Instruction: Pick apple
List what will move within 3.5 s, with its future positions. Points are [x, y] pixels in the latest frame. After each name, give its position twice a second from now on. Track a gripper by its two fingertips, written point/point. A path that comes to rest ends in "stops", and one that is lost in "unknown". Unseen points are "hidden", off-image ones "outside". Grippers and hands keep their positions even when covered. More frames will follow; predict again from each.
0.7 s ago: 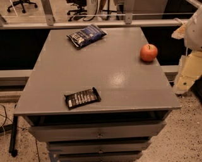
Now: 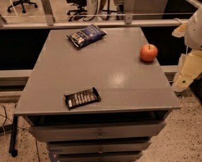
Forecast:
robot gripper: [175, 89]/[173, 34] [169, 77]/[173, 32] [163, 65]/[173, 30] [156, 62]/[169, 35] [151, 59]/[166, 37] [146, 60]/[160, 40] [143, 58]/[153, 43] [141, 56]/[147, 46]

